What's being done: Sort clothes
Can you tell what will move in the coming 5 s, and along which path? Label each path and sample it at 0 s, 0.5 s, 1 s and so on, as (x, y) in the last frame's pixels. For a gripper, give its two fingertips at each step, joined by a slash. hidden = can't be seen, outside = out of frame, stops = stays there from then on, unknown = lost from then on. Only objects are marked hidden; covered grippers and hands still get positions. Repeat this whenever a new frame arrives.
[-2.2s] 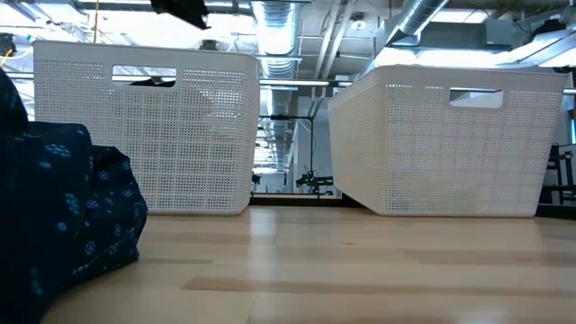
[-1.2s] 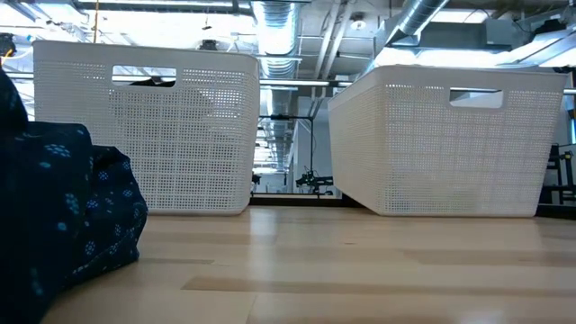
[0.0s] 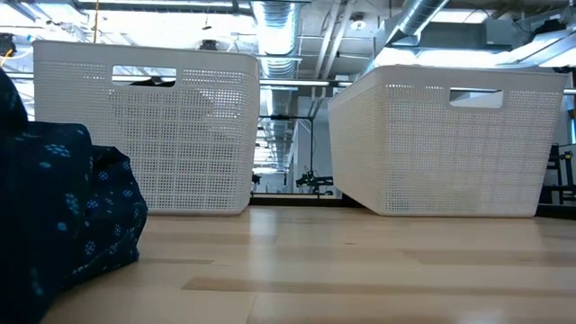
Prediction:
navy patterned shorts: (52, 205) (56, 204) (122, 191) (228, 170) (254, 173) (238, 185) (231, 190) (224, 194) (216, 200) (211, 152) (207, 74)
robot's left gripper: outside outside outside outside (59, 71)/(47, 67) (124, 90)/(115, 86) (158, 126)/(150, 123) (155, 123)/(146, 120) (153, 167)/(145, 165) (164, 102)/(148, 96) outside
robot's right gripper: outside outside outside outside outside (262, 21)/(246, 51) (220, 114)/(223, 123) (198, 156)/(213, 154) (195, 255)/(207, 245) (201, 133)/(202, 133) outside

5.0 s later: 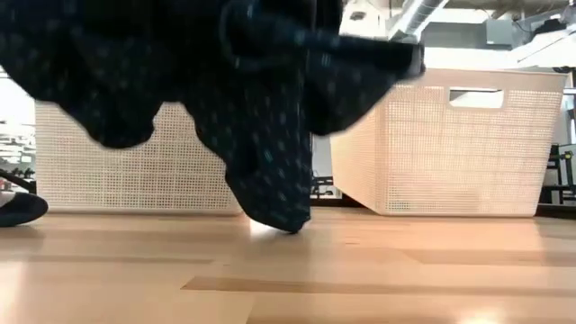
navy patterned shorts: (207, 74) (239, 59) (246, 30) (243, 14) (240, 14) (239, 22) hidden hidden hidden hidden hidden
white plastic basket: (445, 140) (445, 140) (445, 140) (445, 140) (445, 140) (445, 140) (440, 141) (431, 141) (424, 141) (420, 141) (419, 140)
robot's right gripper: outside outside outside outside outside outside outside (219, 66)/(220, 67) (217, 99)/(219, 101) (206, 93)/(209, 96) (209, 61)/(218, 72)

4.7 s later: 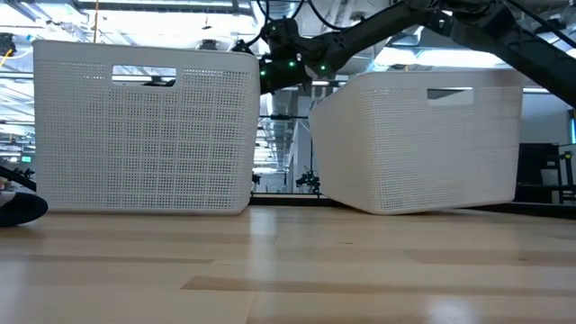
white striped sock: (14, 208) (14, 208) (14, 208) (14, 206) (21, 176) (29, 146) (41, 109) (72, 43) (126, 27) (144, 20) (171, 22)
robot's left gripper: outside outside outside outside outside outside (8, 74)/(8, 74) (96, 7)/(96, 7) outside outside outside
robot's right gripper: (203, 91)/(209, 96) (211, 32)/(219, 44) outside outside outside outside outside outside outside outside outside

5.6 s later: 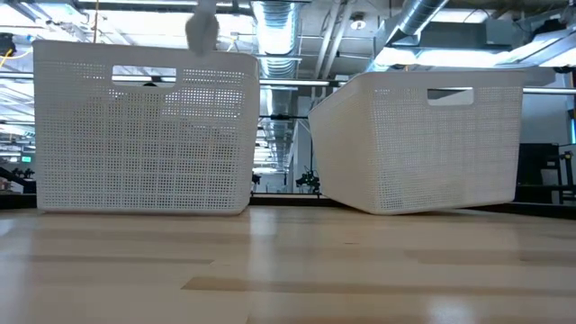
robot's left gripper: outside (115, 25)/(96, 23) (116, 62)/(97, 60) (117, 58)/(98, 52) (118, 56)/(99, 51) (120, 54)/(102, 47) (120, 53)/(102, 46) (121, 52)/(103, 46) (123, 49)/(106, 43) (129, 49)/(115, 45) (132, 49)/(119, 46)
robot's right gripper: outside outside (395, 44)/(395, 44) (412, 102)/(412, 102) (433, 136)/(433, 136) (435, 144)/(436, 142) (421, 128)/(424, 126) (412, 83)/(418, 84) (416, 32)/(419, 41) outside/(436, 12) outside

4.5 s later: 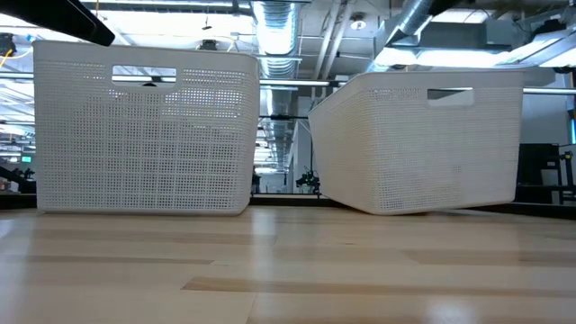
pink garment: hidden hidden hidden hidden hidden hidden hidden hidden hidden (559, 213) (515, 199)
robot's left gripper: (129, 49)/(115, 45) (132, 49)/(119, 46) (142, 51)/(132, 50) (174, 62)/(173, 69) (214, 58)/(209, 66) (279, 47)/(265, 38) (290, 69)/(273, 56) (293, 83)/(275, 77) (294, 84)/(278, 78) (294, 85)/(278, 78) (278, 95)/(258, 89)
robot's right gripper: outside/(436, 12) outside outside outside outside outside outside outside outside outside (571, 181)/(568, 182)

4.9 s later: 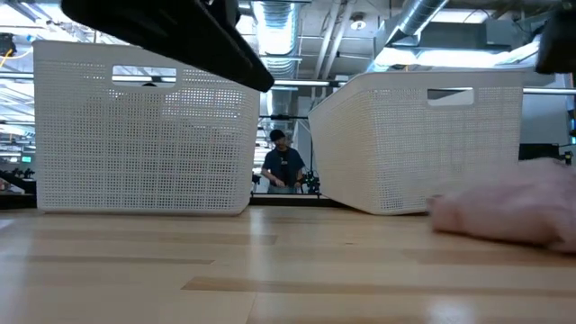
pink garment: (520, 206) (493, 170) (463, 138) (419, 106) (363, 71) (316, 41) (268, 11) (288, 7) hidden (395, 7) (390, 18)
robot's left gripper: (281, 94)/(262, 88) (274, 100)/(266, 94) (294, 61)/(293, 35) (310, 22)/outside outside outside outside outside outside outside outside
robot's right gripper: outside (502, 126)/(498, 129) (468, 61)/(464, 65) outside outside outside outside outside outside outside outside

